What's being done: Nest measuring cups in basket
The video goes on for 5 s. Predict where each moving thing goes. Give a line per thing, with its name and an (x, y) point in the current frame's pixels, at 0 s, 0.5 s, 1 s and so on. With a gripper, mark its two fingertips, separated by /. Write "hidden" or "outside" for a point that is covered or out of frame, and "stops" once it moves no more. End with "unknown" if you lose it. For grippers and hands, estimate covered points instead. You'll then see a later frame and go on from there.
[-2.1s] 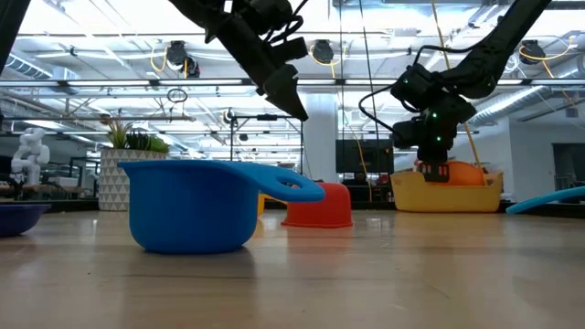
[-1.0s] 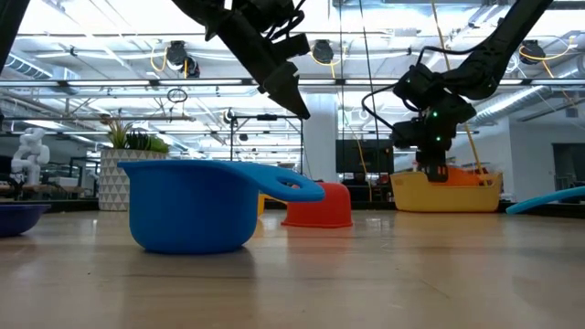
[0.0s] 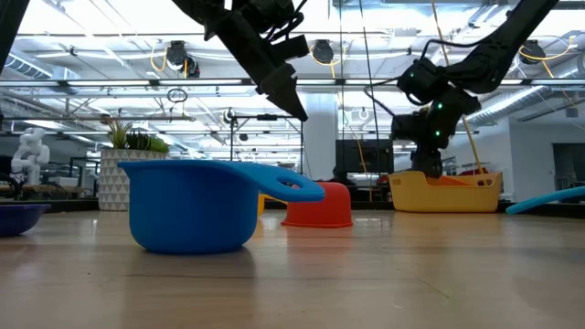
blue measuring cup: (203, 203) (203, 203) (203, 203) (203, 203) (203, 203) (203, 203) (203, 203) (203, 203) (203, 203) (203, 203) (211, 176)
robot's left gripper: (302, 118)/(306, 121) (302, 118)/(306, 121) (306, 114)/(310, 117) (308, 112)/(312, 115) (305, 115)/(309, 118) (305, 115)/(308, 118) (279, 112)/(279, 114) (267, 91)/(259, 87) (224, 78)/(193, 64) (176, 108)/(92, 87) (176, 213)/(105, 227)
robot's right gripper: (416, 170)/(417, 160) (416, 160)/(422, 150) (408, 138)/(419, 133) (417, 166)/(425, 162) (421, 177)/(430, 173) (416, 172)/(424, 168) (411, 141)/(420, 140) (417, 129)/(418, 131) (403, 109)/(404, 114) (388, 103)/(388, 108) (376, 97)/(375, 100)

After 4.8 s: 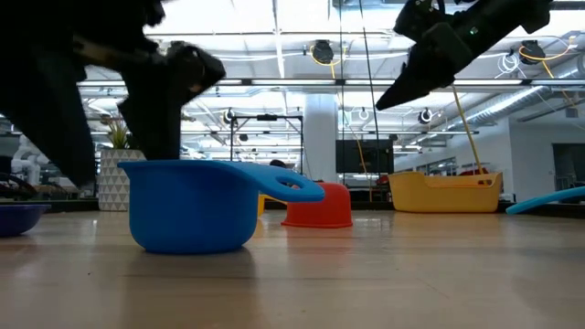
blue measuring cup: (203, 203) (223, 135) (243, 67) (286, 11) (294, 0) (287, 0) (286, 0) (287, 1) (284, 36) (288, 49) (289, 50)
robot's left gripper: (173, 185)/(93, 190) (165, 213)/(137, 220) (208, 97)/(206, 97) (241, 5)/(239, 5) outside outside outside outside (235, 36)/(234, 36) (260, 56)/(256, 55) (258, 47)/(253, 45)
robot's right gripper: (381, 102)/(380, 106) (374, 93)/(373, 97) (374, 93)/(373, 97) outside/(356, 4) outside outside outside outside (342, 49)/(326, 62) outside outside

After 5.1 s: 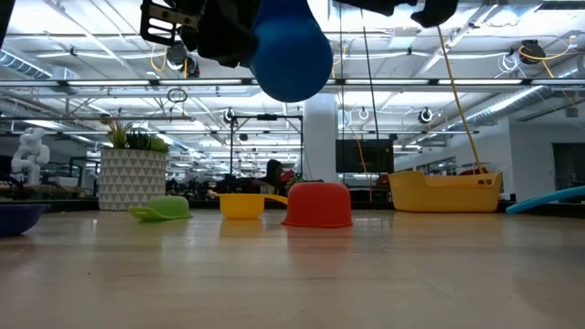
blue measuring cup: (289, 49) (298, 48) (353, 61) (373, 96) (371, 100) (369, 104) (373, 100) (356, 94) (353, 106) (348, 99) (351, 83)
robot's left gripper: (258, 47)/(253, 45) (273, 50)/(269, 47) (311, 89)/(304, 84) (326, 47)/(327, 42) (338, 52)/(344, 52) (339, 63)/(341, 64) (341, 62)/(341, 62) (324, 53)/(324, 53) (320, 78)/(319, 78) (316, 62)/(316, 63) (313, 41)/(313, 41)
robot's right gripper: outside outside (336, 22)/(336, 22) (357, 72)/(357, 72) (358, 85)/(358, 85) (356, 83)/(356, 83) (354, 83)/(354, 82) (363, 45)/(363, 48) (382, 42)/(377, 50) (379, 53)/(371, 68) (369, 65)/(362, 76)

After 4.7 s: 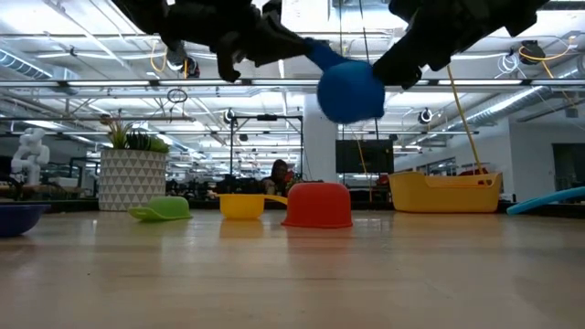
blue measuring cup: (347, 86) (353, 81) (357, 79) (357, 83) (357, 86) (357, 87) (358, 87) (360, 87) (360, 88) (359, 90) (387, 132)
robot's left gripper: (313, 49)/(312, 50) (315, 35)/(314, 36) (315, 45)/(312, 52) (317, 44)/(314, 52) (316, 47)/(315, 49) (314, 54)/(311, 63) (318, 59)/(318, 59) (317, 62)/(317, 62) (317, 60)/(317, 60) (318, 60)/(317, 61) (296, 77)/(295, 90)
robot's right gripper: (375, 67)/(368, 81) (364, 64)/(361, 69) (359, 74)/(359, 75) (358, 76)/(358, 76) (362, 75)/(362, 76) (361, 79)/(361, 79) (361, 78)/(361, 79) (367, 75)/(363, 83) (381, 78)/(374, 88) (379, 83)/(378, 85) (395, 127)/(395, 127)

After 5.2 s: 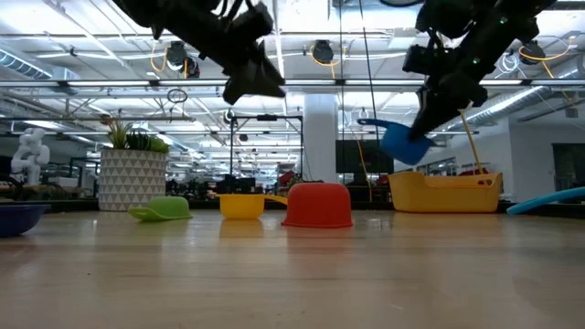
blue measuring cup: (402, 143) (432, 150) (451, 164) (457, 179) (457, 183) (457, 186) (457, 193) stops
robot's left gripper: (285, 84)/(285, 96) (275, 93)/(275, 102) (275, 94)/(275, 103) (275, 94)/(275, 103) (275, 94)/(275, 103) (275, 94)/(275, 103) (277, 93)/(276, 103) (276, 94)/(274, 103) (284, 81)/(278, 88) (271, 91)/(261, 90) (284, 144)/(274, 150)
robot's right gripper: (410, 137)/(410, 137) (440, 146)/(440, 146) (462, 166)/(461, 166) (463, 177)/(463, 176) (474, 190)/(474, 190) (469, 191)/(463, 188) (462, 173)/(456, 168) (429, 138)/(430, 136) (409, 109)/(410, 114) (387, 93)/(387, 98) (369, 133)/(368, 137)

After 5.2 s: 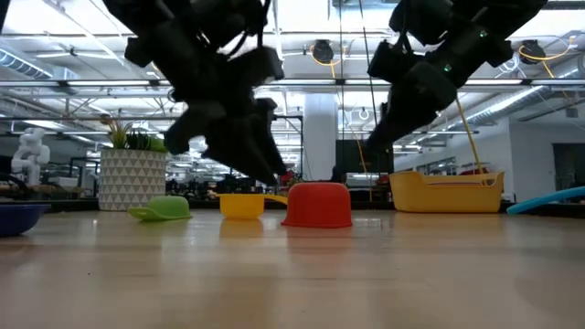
red measuring cup: (318, 206) (373, 207) (382, 207) (386, 203) (387, 196) (394, 192) (391, 107) (375, 91) (368, 97) (361, 108) (361, 113)
robot's left gripper: (286, 176)/(275, 185) (327, 199)/(322, 208) (314, 189)/(303, 205) (322, 202)/(302, 221) (324, 216)/(315, 224) (327, 206)/(327, 207) (338, 125)/(338, 125) (328, 118)/(328, 118) (321, 118)/(321, 118) (316, 125)/(316, 125) (315, 125)/(315, 125)
robot's right gripper: (368, 148)/(367, 150) (363, 140)/(361, 144) (382, 149)/(379, 152) (387, 147)/(384, 151) (392, 150)/(389, 154) (388, 128)/(385, 131) (390, 79)/(391, 80) (395, 52)/(397, 50) (378, 75)/(380, 64) (374, 86)/(375, 80) (372, 94)/(372, 94)

